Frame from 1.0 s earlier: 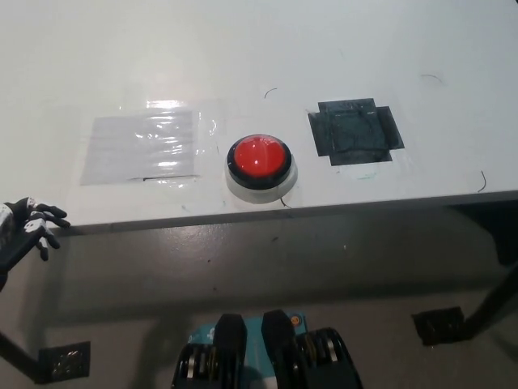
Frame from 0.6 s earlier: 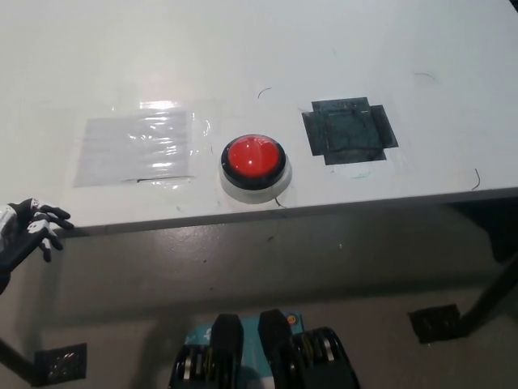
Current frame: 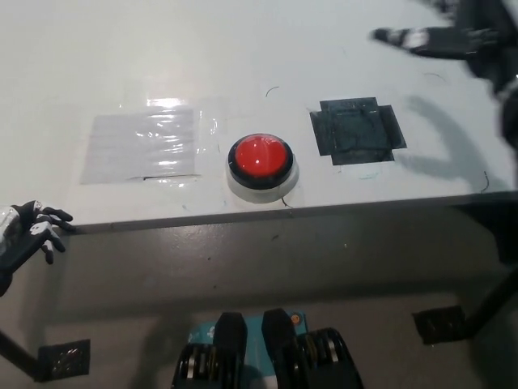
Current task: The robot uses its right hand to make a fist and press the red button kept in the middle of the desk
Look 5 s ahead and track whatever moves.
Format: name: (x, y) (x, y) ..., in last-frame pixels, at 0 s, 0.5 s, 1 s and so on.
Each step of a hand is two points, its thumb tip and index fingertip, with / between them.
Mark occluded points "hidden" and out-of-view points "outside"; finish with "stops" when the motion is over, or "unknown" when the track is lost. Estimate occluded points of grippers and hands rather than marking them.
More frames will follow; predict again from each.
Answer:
left robot hand: (63, 250)/(71, 218) (67, 247)/(74, 218) (74, 241)/(83, 210) (84, 229)/(94, 196) (85, 222)/(95, 189) (86, 212)/(97, 180) (86, 209)/(97, 176) (85, 214)/(96, 182) (84, 224)/(94, 193) (82, 231)/(93, 200) (77, 234)/(88, 202)
right robot hand: (373, 34)/(414, 0) (258, 69)/(303, 50) (202, 53)/(233, 40) (195, 79)/(226, 71) (221, 122)/(248, 110) (223, 142)/(246, 121) (215, 148)/(238, 125) (212, 137)/(237, 117) (215, 96)/(246, 84) (267, 51)/(291, 37) (375, 54)/(401, 41)

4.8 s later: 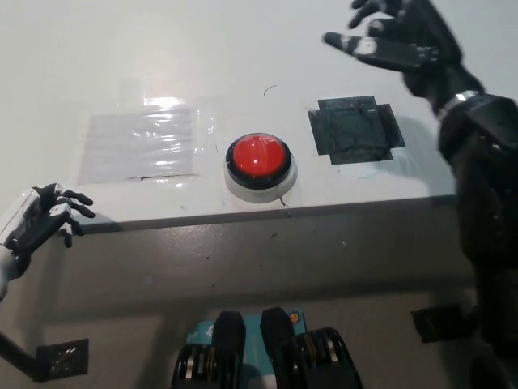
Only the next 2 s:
left robot hand: (81, 234)/(91, 203) (71, 233)/(82, 202) (71, 232)/(80, 201) (73, 232)/(81, 202) (75, 233)/(82, 203)
right robot hand: (325, 37)/(350, 25) (450, 79)/(476, 65) outside outside outside

